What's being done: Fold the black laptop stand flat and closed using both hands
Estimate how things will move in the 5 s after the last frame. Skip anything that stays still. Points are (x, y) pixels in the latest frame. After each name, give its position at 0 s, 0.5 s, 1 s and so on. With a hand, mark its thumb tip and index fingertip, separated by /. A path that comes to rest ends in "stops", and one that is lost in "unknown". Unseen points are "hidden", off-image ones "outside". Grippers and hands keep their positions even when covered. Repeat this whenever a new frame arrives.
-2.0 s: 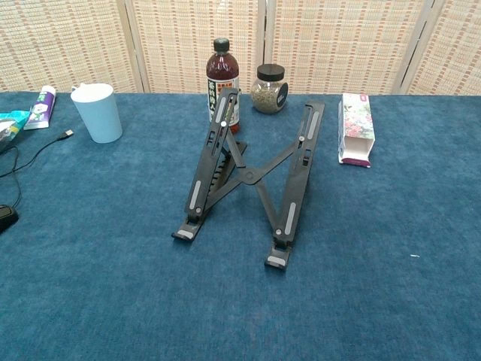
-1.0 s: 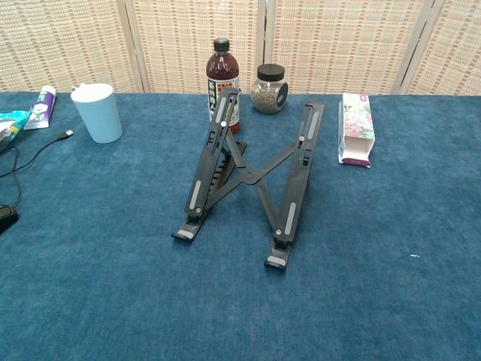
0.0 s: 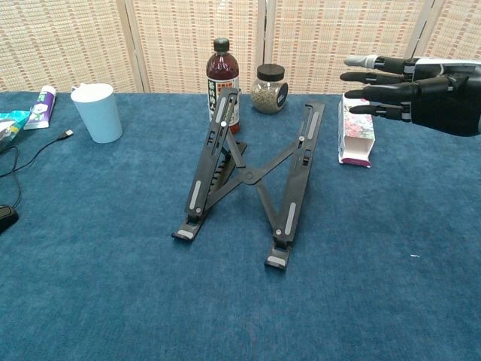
black folding laptop stand: (250, 179) (250, 179) (247, 179) (240, 178) (234, 182) (230, 187) stops
right robot hand: (363, 93)/(345, 61) (327, 91)/(314, 67) (306, 89)/(289, 68) (331, 65)/(280, 31) (343, 65)/(253, 19) (349, 73)/(240, 17) (361, 58)/(258, 5) (337, 107)/(261, 53) (309, 160)/(247, 102) (303, 190)/(247, 134) (307, 203)/(253, 148)

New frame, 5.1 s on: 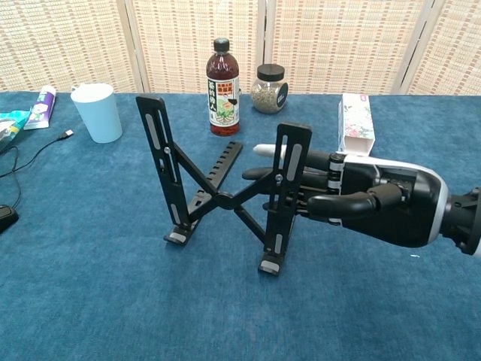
left robot hand: outside outside outside outside outside (67, 194)/(105, 158) (123, 206)/(156, 182) (143, 216)/(175, 192) (145, 218)/(175, 193) stops
right robot hand: (308, 205)/(254, 150) (309, 208)/(257, 154) (314, 203)/(261, 152) (344, 150)/(279, 102) outside outside (479, 12)/(353, 0) (473, 21)/(358, 0) (466, 25)/(357, 0) (464, 28)/(356, 2) (464, 30)/(355, 3)

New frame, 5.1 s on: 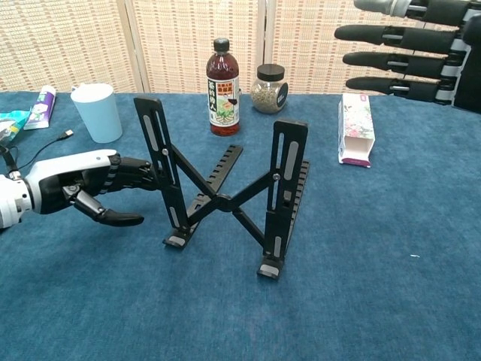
black folding laptop stand: (228, 192) (227, 194) (227, 193) (227, 193) (227, 193) (227, 193) (236, 184) (240, 195) (242, 206) stops
left robot hand: (143, 220)/(172, 196) (142, 225)/(173, 201) (127, 194)/(156, 170) (90, 168)/(121, 137) (58, 150)/(87, 110) (46, 140)/(75, 97) (41, 131)/(69, 88) (52, 135)/(82, 96) (84, 150)/(114, 117) (113, 167)/(144, 136) (100, 167)/(132, 134)
right robot hand: (464, 31)/(355, 3) (465, 31)/(357, 3) (445, 66)/(355, 7) (404, 136)/(329, 50) (328, 161)/(274, 73) (286, 163)/(254, 83) (301, 119)/(292, 50) (352, 99)/(328, 18) (381, 121)/(331, 29) (363, 171)/(298, 89) (339, 181)/(280, 118)

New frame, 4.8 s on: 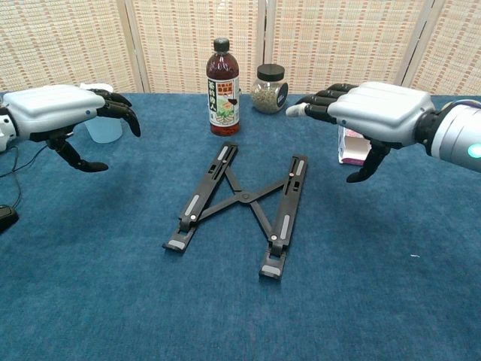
black folding laptop stand: (242, 206) (242, 206) (242, 206) (231, 204) (213, 205) (212, 205) (212, 205) (212, 205) (212, 205) (212, 205) (206, 205)
left robot hand: (107, 168)/(138, 135) (89, 167)/(123, 132) (78, 166)/(112, 130) (69, 165)/(104, 128) (61, 161)/(95, 126) (100, 165)/(135, 128) (128, 179)/(169, 131) (145, 185)/(184, 135) (159, 189)/(195, 136) stops
right robot hand: (347, 180)/(287, 113) (327, 184)/(269, 125) (307, 183)/(251, 128) (289, 177)/(236, 123) (268, 170)/(218, 112) (282, 171)/(218, 96) (278, 207)/(207, 134) (277, 217)/(205, 150) (277, 217)/(206, 153) (266, 221)/(193, 163) (259, 223)/(186, 166)

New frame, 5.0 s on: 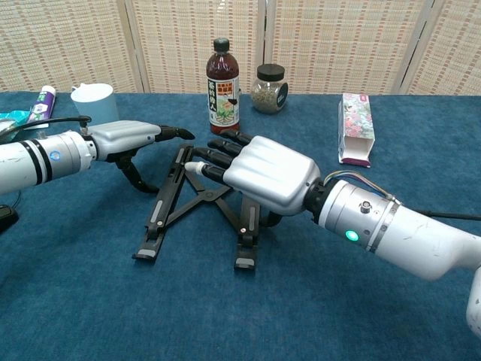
black folding laptop stand: (206, 205) (203, 201) (199, 197) (195, 195) (196, 198) (197, 199) (197, 199) (197, 199) (194, 197) stops
left robot hand: (159, 191)/(193, 138) (160, 192)/(196, 141) (162, 194)/(199, 143) (166, 196)/(202, 145) (154, 186)/(192, 134) (121, 173)/(155, 113) (97, 163)/(128, 99) (85, 160)/(113, 96) (83, 159)/(110, 96) stops
right robot hand: (259, 223)/(186, 166) (252, 217)/(179, 161) (239, 211)/(166, 152) (226, 206)/(153, 145) (222, 206)/(146, 141) (242, 221)/(156, 166) (241, 219)/(153, 179) (228, 223)/(146, 195) (221, 223)/(145, 198) (220, 224)/(145, 201) (212, 221)/(146, 200)

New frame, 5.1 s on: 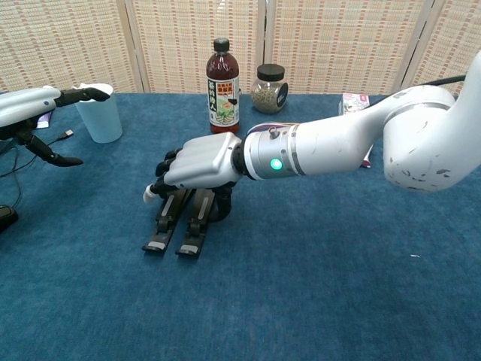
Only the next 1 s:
right robot hand: (210, 220)/(146, 199) (202, 211)/(143, 191) (213, 181)/(146, 139)

